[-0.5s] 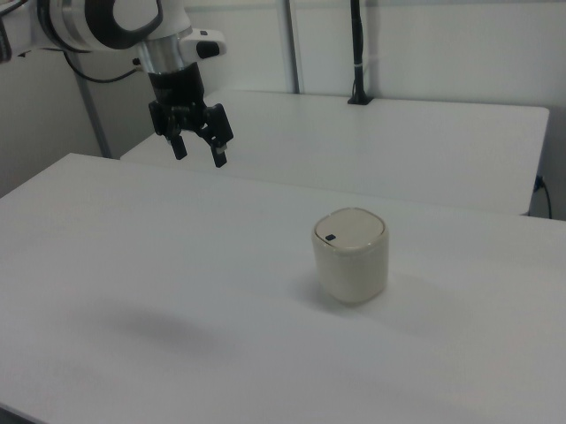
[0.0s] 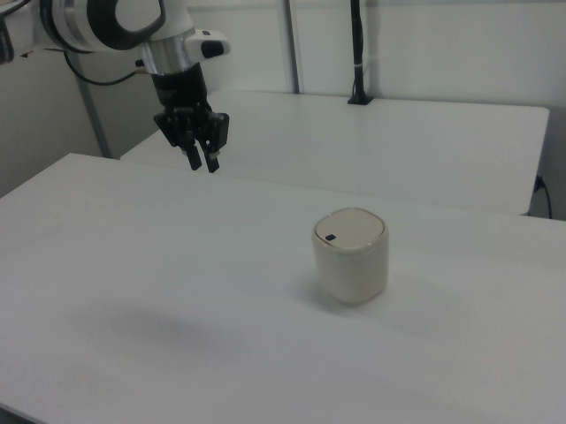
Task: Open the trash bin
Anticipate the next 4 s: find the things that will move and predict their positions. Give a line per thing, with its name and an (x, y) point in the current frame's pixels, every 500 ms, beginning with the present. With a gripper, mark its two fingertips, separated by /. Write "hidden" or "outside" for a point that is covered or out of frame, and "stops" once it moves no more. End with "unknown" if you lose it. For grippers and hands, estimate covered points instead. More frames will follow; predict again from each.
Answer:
cream trash bin lid: (351, 228) (351, 228) (351, 228) (351, 228) (351, 225) (352, 223) (353, 218) (361, 205) (365, 196)
gripper: (215, 170)/(198, 168) (241, 177)/(241, 177) (321, 210)/(321, 210) (341, 227)/(341, 227) (339, 236)/(339, 236) (339, 237)/(339, 237) (317, 206)/(316, 205) (236, 172)/(234, 172) (192, 166)/(183, 165)

